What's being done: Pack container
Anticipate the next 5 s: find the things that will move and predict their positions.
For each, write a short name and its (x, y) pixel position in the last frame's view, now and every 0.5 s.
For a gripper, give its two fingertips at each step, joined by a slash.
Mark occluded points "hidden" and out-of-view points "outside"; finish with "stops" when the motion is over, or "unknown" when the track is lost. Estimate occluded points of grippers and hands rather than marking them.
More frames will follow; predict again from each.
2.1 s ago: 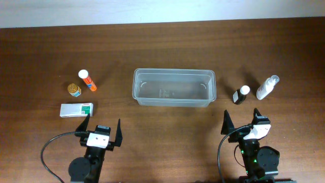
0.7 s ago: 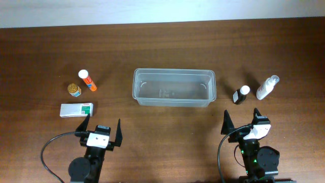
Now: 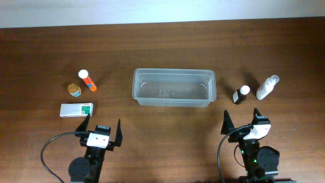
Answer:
white spray bottle: (268, 87) (268, 87) (268, 87) (268, 87) (268, 87) (268, 87) (268, 87) (266, 87) (249, 75) (229, 61) (210, 49)
robot's right gripper: (227, 111)/(252, 110) (239, 94)/(269, 94) (234, 69)/(264, 69) (269, 70)/(295, 79) (275, 66)/(300, 76) (257, 75)/(276, 81) (257, 84)/(269, 88) (261, 88)/(267, 91) (269, 80)/(274, 82) (260, 48)/(266, 49) (206, 53)/(211, 52)

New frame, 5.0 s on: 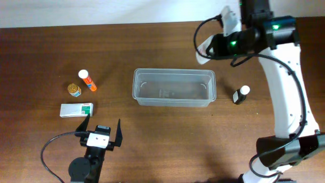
white spray bottle: (210, 48) (208, 62) (206, 77) (205, 88) stops
robot's right gripper: (207, 51)/(213, 51) (204, 72)/(210, 72) (203, 85)/(209, 85) (201, 90)/(206, 90) (202, 87)/(207, 88) (200, 88)/(210, 88) (203, 56)/(218, 57) (248, 68)/(265, 72) (236, 86)/(251, 89) (233, 96)/(243, 98) (235, 91)/(243, 92)

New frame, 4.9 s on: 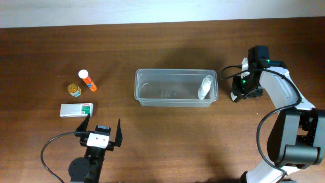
dark bottle with white cap: (239, 93) (241, 92) (251, 73) (239, 55) (198, 67) (189, 78) (193, 83) (194, 84) (194, 87) stops
robot's right gripper: (235, 93)/(242, 93) (238, 90)/(242, 90) (250, 65)/(254, 65) (229, 49)/(234, 48) (187, 62)/(192, 61) (183, 74)/(187, 73) (189, 80)/(193, 79) (189, 79)/(192, 79) (189, 84)/(193, 83) stops

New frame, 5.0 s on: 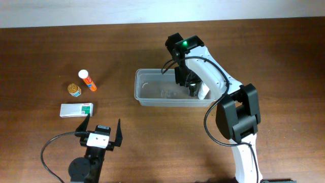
robot's left gripper: (90, 115)/(117, 120) (90, 115)/(117, 120) (90, 115)/(117, 120) (90, 115)/(117, 120) (90, 115)/(117, 120) (86, 113)/(114, 117) (58, 94)/(93, 97) (73, 77)/(100, 83) (81, 81)/(106, 82) (76, 108)/(97, 95) (67, 123)/(81, 103)
robot's right gripper: (188, 84)/(195, 83) (191, 77)/(200, 76) (189, 54)/(202, 53) (200, 42)/(229, 42) (268, 31)/(297, 42) (279, 32)/(309, 44) stops

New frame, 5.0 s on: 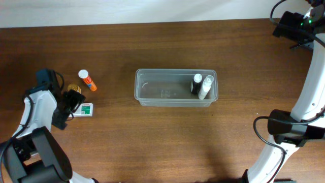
white and green box: (77, 110) (77, 110) (77, 110) (77, 110) (76, 111) (75, 114) (75, 113) (76, 111) (75, 112) (74, 112) (54, 80)
robot's left gripper: (67, 123)/(81, 103) (68, 122)/(78, 101) (68, 122)/(78, 101) (69, 121)/(79, 101) (70, 122)/(80, 103) (75, 124)/(83, 112) (69, 111)/(77, 102) (67, 112)/(78, 101) (74, 119)/(83, 111) (74, 117)/(81, 110) (53, 85)/(62, 78)

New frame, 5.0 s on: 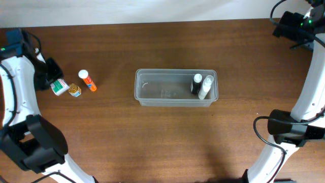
white and green box: (54, 80) (85, 60) (119, 67) (152, 74) (172, 82) (170, 91) stops
robot's left gripper: (53, 85)/(62, 78) (92, 53)/(103, 53) (153, 50)/(161, 58) (165, 65)/(168, 74) (167, 75)/(170, 85) (173, 78)/(175, 90) (156, 72)/(166, 81) (136, 63)/(153, 68) (87, 65)/(108, 63) (71, 75)/(90, 67) (70, 82)/(81, 67)

